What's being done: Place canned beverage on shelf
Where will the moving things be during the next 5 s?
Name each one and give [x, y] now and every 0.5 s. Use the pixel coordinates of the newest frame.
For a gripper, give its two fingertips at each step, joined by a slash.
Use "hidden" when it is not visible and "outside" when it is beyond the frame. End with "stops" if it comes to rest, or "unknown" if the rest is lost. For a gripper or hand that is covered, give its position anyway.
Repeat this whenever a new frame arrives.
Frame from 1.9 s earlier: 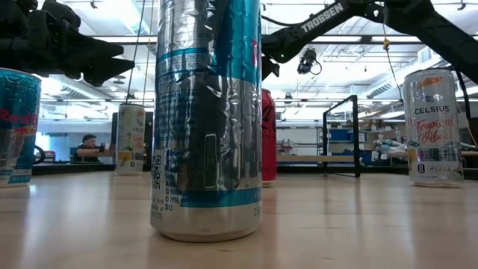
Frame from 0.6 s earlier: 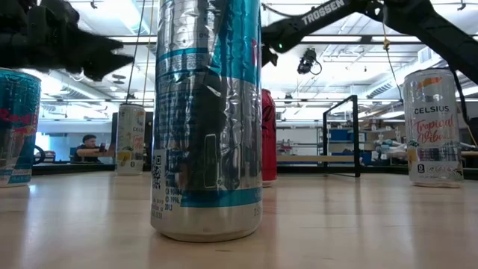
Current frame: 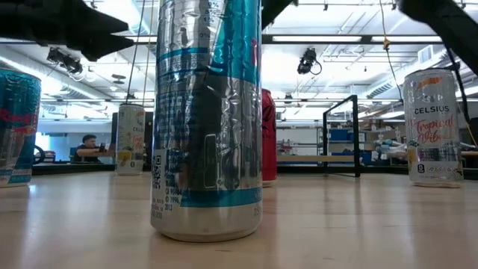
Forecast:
white Celsius can: [131, 139] [131, 139] [131, 139] [131, 139] [131, 139] [131, 139] [131, 139] [131, 139] [134, 139] [138, 131] [140, 98]
robot's left gripper: [135, 42]/[131, 28] [147, 33]/[151, 17] [149, 34]/[153, 19] [151, 27]/[156, 8] [151, 61]/[165, 50] [128, 79]/[148, 75] [125, 98]/[145, 95] [126, 108]/[146, 107] [126, 112]/[143, 110] [132, 111]/[143, 109] [137, 71]/[147, 68]
robot's right gripper: [223, 44]/[231, 54] [243, 8]/[250, 21] [252, 9]/[258, 22] [252, 5]/[259, 21] [252, 5]/[259, 20] [254, 7]/[261, 22] stops

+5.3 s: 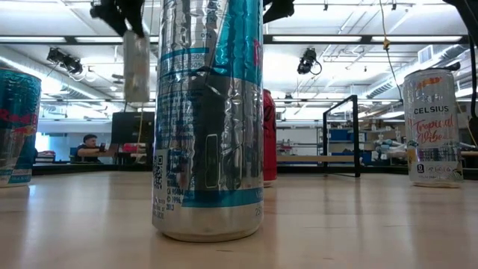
white Celsius can: [137, 66] [157, 36] hidden hidden hidden hidden hidden hidden hidden hidden hidden
robot's left gripper: [132, 42]/[142, 37] [149, 18]/[158, 10] [199, 49]/[207, 43] [225, 75]/[232, 69] [230, 91]/[236, 86] [230, 96]/[236, 91] [231, 96]/[236, 91] [234, 90]/[240, 85] [219, 54]/[223, 45] [188, 47]/[190, 35] [165, 55]/[166, 43]
robot's right gripper: [255, 8]/[261, 22] [257, 14]/[264, 25] [265, 18]/[274, 26] [268, 21]/[276, 29] [269, 22]/[278, 30] [270, 22]/[278, 31] [270, 22]/[278, 31] [269, 22]/[278, 30] [262, 15]/[266, 30] [246, 45]/[248, 57] [243, 63]/[245, 74]

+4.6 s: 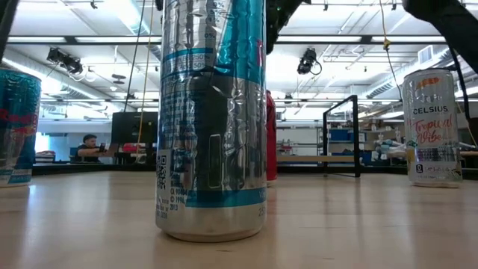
robot's left gripper: [182, 46]/[183, 34] [161, 58]/[162, 46] [154, 64]/[155, 52] stops
robot's right gripper: [244, 50]/[245, 62] [243, 68]/[245, 78] [240, 89]/[240, 97] [239, 90]/[239, 96] [241, 94]/[243, 98] [245, 97]/[247, 100] [245, 101]/[248, 104] [247, 107]/[251, 109] [247, 100]/[251, 103] [256, 59]/[260, 63] [264, 25]/[266, 37]

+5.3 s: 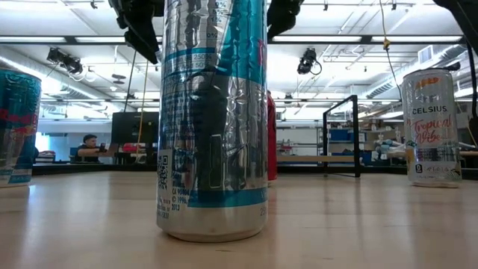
white Celsius can: [432, 128] [432, 128] [432, 128] [432, 128] [432, 128] [433, 128] [416, 126] [328, 99] [271, 98] [258, 102] [256, 104]
robot's right gripper: [264, 26]/[266, 39] [295, 19]/[296, 42] [356, 27]/[354, 49] [414, 47]/[410, 69] [426, 72]/[421, 88] [439, 87]/[425, 100] [422, 90]/[412, 101] [329, 68]/[326, 77] [276, 78]/[274, 83] [265, 84]/[263, 87] [264, 88]/[262, 92]

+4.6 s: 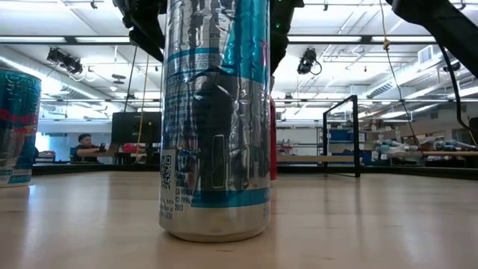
white Celsius can: [257, 102] [256, 105] [254, 107] [254, 109] [257, 112] [261, 114] [264, 114] [268, 114] [271, 116] stops
robot's right gripper: [263, 84]/[262, 87] [264, 88]/[262, 92] [261, 96]/[259, 99] [261, 100]/[258, 103] [261, 100]/[258, 103] [267, 103]/[264, 105] [265, 89]/[262, 91] [278, 92]/[275, 94] [280, 97]/[277, 101] stops

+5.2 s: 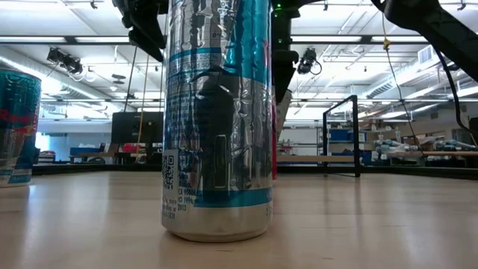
white Celsius can: [271, 117] [289, 134] [296, 145] [293, 146] [291, 145] [291, 144] [292, 143] [296, 143] stops
robot's right gripper: [279, 100]/[274, 104] [281, 98]/[275, 104] [284, 107]/[283, 109] [291, 132]/[298, 137] [299, 134]/[302, 138] [299, 137]/[304, 140] [302, 137]/[306, 138] [315, 139]/[318, 139] [318, 131]/[318, 131] [318, 129]/[318, 129] [311, 112]/[311, 114]

